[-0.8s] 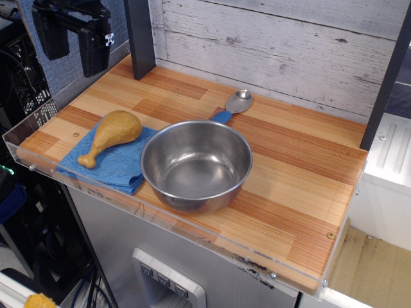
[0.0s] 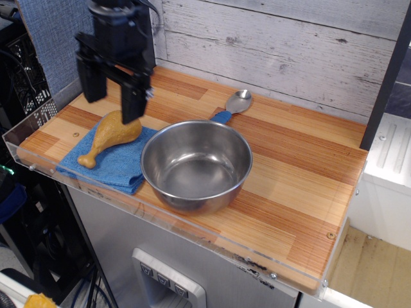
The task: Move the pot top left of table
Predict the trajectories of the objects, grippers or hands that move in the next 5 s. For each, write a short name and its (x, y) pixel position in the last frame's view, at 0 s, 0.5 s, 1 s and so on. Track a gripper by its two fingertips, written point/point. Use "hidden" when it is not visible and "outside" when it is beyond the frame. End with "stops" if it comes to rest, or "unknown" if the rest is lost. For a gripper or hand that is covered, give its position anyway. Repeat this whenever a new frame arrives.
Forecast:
stainless steel pot: (196, 167) (197, 167) (197, 167) (198, 168) (193, 155) (181, 130) (162, 90) (165, 90) (164, 92) stops
black robot gripper: (95, 99)/(132, 121) (122, 120)/(157, 143) (134, 137)/(160, 155) (146, 155)/(163, 167) (145, 141)/(157, 150) (135, 112)/(144, 119) (121, 80)/(129, 86) (125, 80)/(133, 86) (123, 89)/(137, 96) (113, 73)/(142, 84) (110, 58)/(145, 72)

